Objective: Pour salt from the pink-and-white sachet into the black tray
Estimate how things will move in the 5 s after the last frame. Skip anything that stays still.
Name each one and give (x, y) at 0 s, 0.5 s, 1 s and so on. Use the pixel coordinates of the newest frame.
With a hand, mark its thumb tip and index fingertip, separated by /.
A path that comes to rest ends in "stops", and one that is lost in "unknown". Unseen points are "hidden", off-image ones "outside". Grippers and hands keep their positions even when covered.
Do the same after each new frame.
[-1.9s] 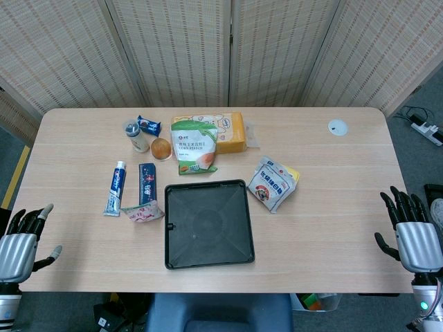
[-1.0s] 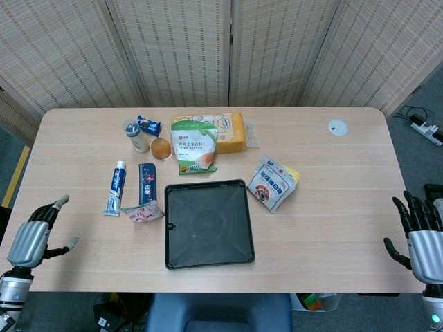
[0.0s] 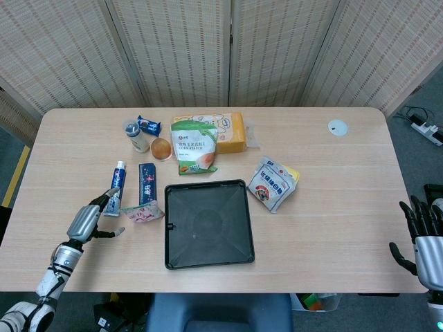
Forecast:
pink-and-white salt sachet: (143, 212) (143, 212) (143, 213) (143, 214) (142, 211) (136, 211) (133, 209) (151, 212) (156, 213) (160, 214) (162, 215)
left robot hand: (124, 229)/(118, 188) (141, 227)/(137, 187) (145, 226)/(142, 191) (148, 224)/(148, 198) (145, 221)/(147, 200) (138, 218)/(140, 200) (135, 214)/(139, 197) (150, 217)/(158, 204) (159, 219)/(167, 206) (166, 221)/(173, 207) (169, 221)/(176, 208)

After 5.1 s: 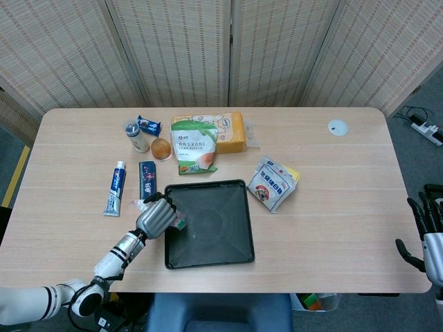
pink-and-white salt sachet: (162, 215) (164, 218) (174, 216) (172, 211) (163, 210) (151, 211) (150, 215) (153, 214) (153, 212) (150, 207) (149, 204)
black square tray: (208, 224) (208, 224) (213, 225) (220, 226) stops
left robot hand: (169, 221)/(176, 208) (171, 223)/(178, 210) (176, 221)/(186, 208) (170, 216)/(177, 201) (165, 216)/(168, 197) (153, 218)/(154, 199) (152, 221)/(157, 204) (153, 221)/(163, 202) (149, 217)/(161, 187) (140, 214)/(150, 179) (125, 214)/(128, 177)

